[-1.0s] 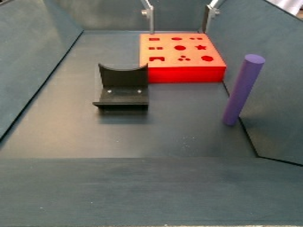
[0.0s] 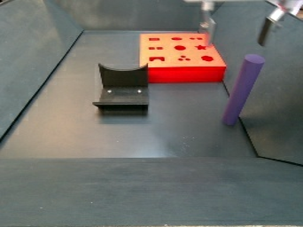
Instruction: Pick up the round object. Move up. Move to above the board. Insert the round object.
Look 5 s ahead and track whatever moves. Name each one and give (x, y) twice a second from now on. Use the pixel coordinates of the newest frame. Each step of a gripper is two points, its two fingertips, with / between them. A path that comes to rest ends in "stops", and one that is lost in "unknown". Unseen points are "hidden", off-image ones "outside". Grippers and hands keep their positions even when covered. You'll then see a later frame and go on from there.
purple cylinder: (243, 90) (243, 90) (244, 89) (246, 88) (247, 87) (249, 83) (258, 64) (266, 45) (268, 26) (240, 6) (209, 0)
gripper: (208, 44)/(255, 43) (233, 61)/(278, 60) (231, 71)/(275, 69) (242, 69)/(261, 69) (242, 70)/(261, 69) (245, 63)/(265, 63) (253, 43)/(274, 42) (262, 18)/(285, 16) outside outside outside

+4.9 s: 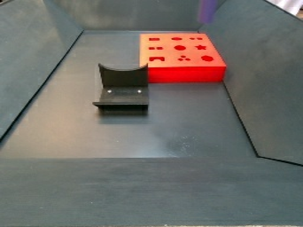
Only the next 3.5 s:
purple cylinder: (209, 0) hidden hidden hidden (187, 22) (184, 27) (181, 32) (179, 35)
gripper: outside outside outside outside outside (179, 1)/(193, 2) (179, 13)/(192, 13) (174, 20)/(187, 21)

